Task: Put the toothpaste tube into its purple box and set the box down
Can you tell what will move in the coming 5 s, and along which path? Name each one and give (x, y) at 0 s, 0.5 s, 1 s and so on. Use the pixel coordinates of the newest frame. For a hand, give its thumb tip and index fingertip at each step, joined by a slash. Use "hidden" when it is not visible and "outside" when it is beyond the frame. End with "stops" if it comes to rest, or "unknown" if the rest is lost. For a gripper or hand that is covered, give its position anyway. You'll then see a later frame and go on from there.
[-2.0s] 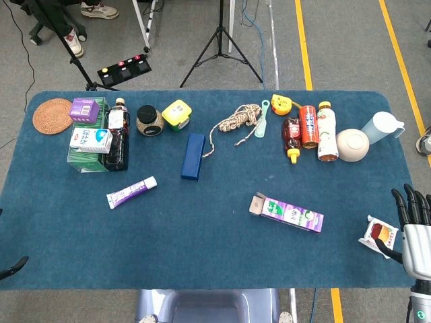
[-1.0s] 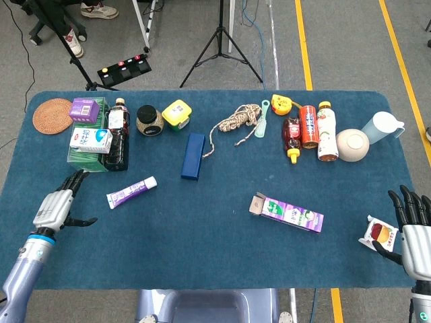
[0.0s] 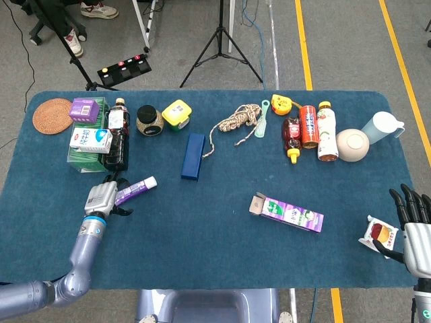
purple toothpaste tube: (131, 192) (132, 192) (134, 195) (131, 192) (130, 185) (131, 179) (128, 173) (118, 165) (112, 162) stops
left robot hand: (133, 211)/(129, 184) (135, 209)/(131, 183) (133, 207)/(131, 188) (131, 202)/(128, 186) (130, 194)/(128, 180) (130, 188)/(129, 172) (127, 181)/(128, 165) (117, 174)/(118, 156) (111, 172)/(112, 154) stops
right robot hand: (374, 240)/(391, 190) (372, 240)/(389, 190) (371, 240)/(388, 190) (370, 241)/(386, 190) (367, 241)/(381, 190) (355, 236)/(360, 185) (326, 228)/(329, 179) (290, 233)/(293, 186) (275, 231)/(280, 185) (278, 225)/(283, 181) (286, 224)/(291, 187)

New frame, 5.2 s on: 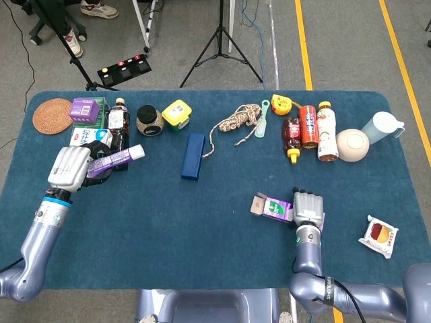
purple toothpaste tube: (111, 161) (112, 163) (132, 178) (149, 189) (167, 194) (176, 196) (182, 198) (183, 199) (184, 199) (195, 201) (202, 195)
purple toothpaste box: (290, 213) (288, 207) (264, 203) (250, 196) (245, 197) (240, 201) (235, 203) (236, 201) (237, 200) (232, 200) (233, 195)
left robot hand: (111, 170)/(111, 153) (112, 172)/(113, 155) (131, 186)/(134, 170) (146, 195)/(151, 181) (163, 200)/(169, 186) (172, 202)/(177, 187) (178, 203)/(183, 189) (179, 204)/(184, 190) (179, 204)/(185, 190) (187, 207)/(193, 192) (192, 204)/(200, 181)
right robot hand: (290, 224)/(295, 189) (290, 219)/(290, 190) (268, 216)/(264, 186) (254, 209)/(249, 178) (248, 210)/(244, 179) (244, 214)/(239, 183) (240, 217)/(236, 186) (241, 215)/(236, 183) (241, 213)/(237, 182) (235, 213)/(231, 182) (235, 209)/(232, 178)

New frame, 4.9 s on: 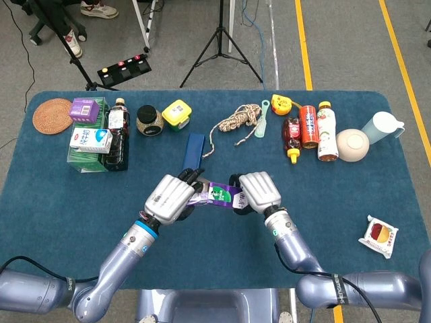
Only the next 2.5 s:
purple toothpaste tube: (201, 197) (205, 182) hidden hidden hidden hidden
purple toothpaste box: (232, 196) (236, 186) (251, 174) (270, 177) (274, 187) (269, 198)
left robot hand: (193, 207)/(201, 188) (183, 187)/(193, 140) (124, 164)/(119, 109) (95, 162)/(87, 109) (84, 168)/(75, 117) (75, 173)/(65, 124)
right robot hand: (234, 211)/(232, 179) (236, 201)/(236, 170) (251, 189)/(255, 158) (272, 191)/(271, 161) (279, 201)/(270, 168) (276, 212)/(261, 172)

